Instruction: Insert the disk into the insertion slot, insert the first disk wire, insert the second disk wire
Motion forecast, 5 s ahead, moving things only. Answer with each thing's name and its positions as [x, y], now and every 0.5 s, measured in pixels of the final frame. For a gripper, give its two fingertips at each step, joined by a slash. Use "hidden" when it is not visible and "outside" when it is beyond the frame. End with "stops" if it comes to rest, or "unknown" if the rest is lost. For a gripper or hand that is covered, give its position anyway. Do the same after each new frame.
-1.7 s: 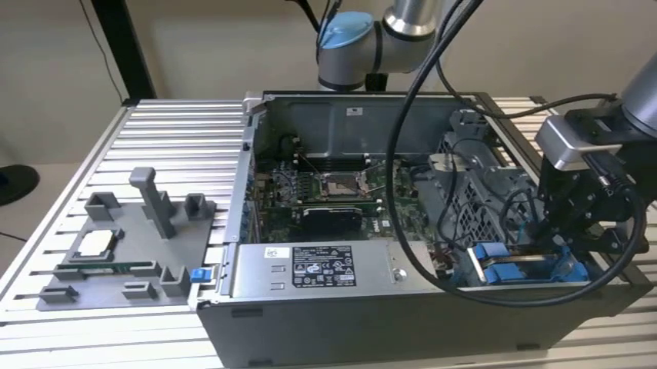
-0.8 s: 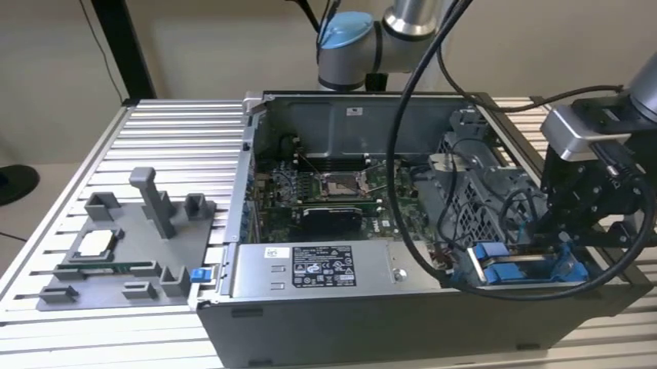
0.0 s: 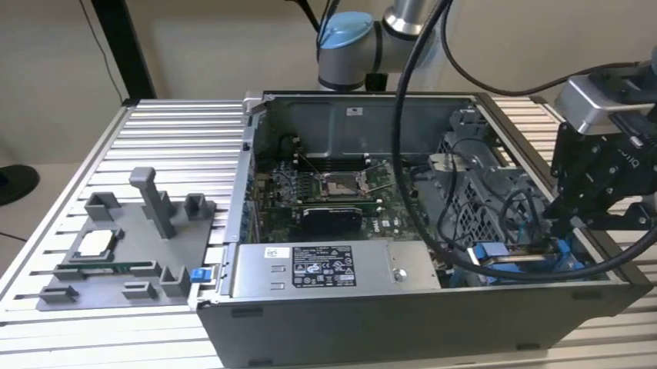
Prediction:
gripper: [557, 220]/[557, 220] [566, 219]/[566, 219] [571, 219]/[571, 219] [572, 220]/[572, 220] [557, 184]/[605, 247] [555, 185]/[601, 247] [552, 186]/[598, 248] stops

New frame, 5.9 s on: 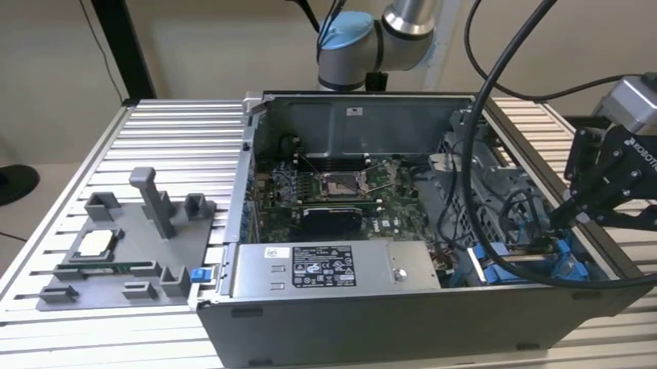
black disk wire: [524, 209] [524, 208] [521, 205] [515, 200] [513, 201] [511, 203] [509, 206] stops
gripper: [560, 219]/[560, 219] [561, 214]/[561, 214] [554, 203]/[554, 203] [540, 204]/[540, 204] [531, 208]/[531, 208] [532, 214]/[532, 214] [531, 219]/[531, 219] stops

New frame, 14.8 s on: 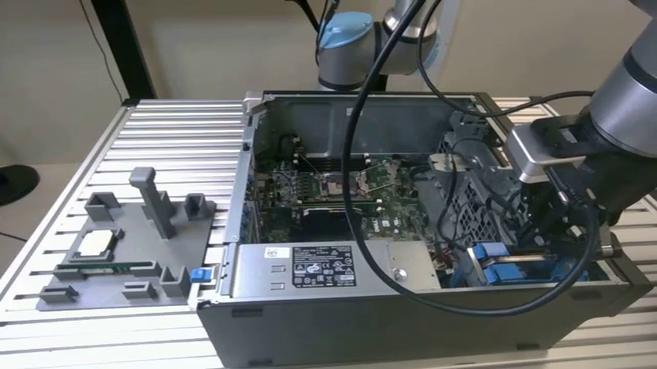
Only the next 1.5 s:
gripper: [527, 240]/[527, 240] [521, 226]/[535, 254] [521, 196]/[556, 262] [529, 183]/[568, 249]

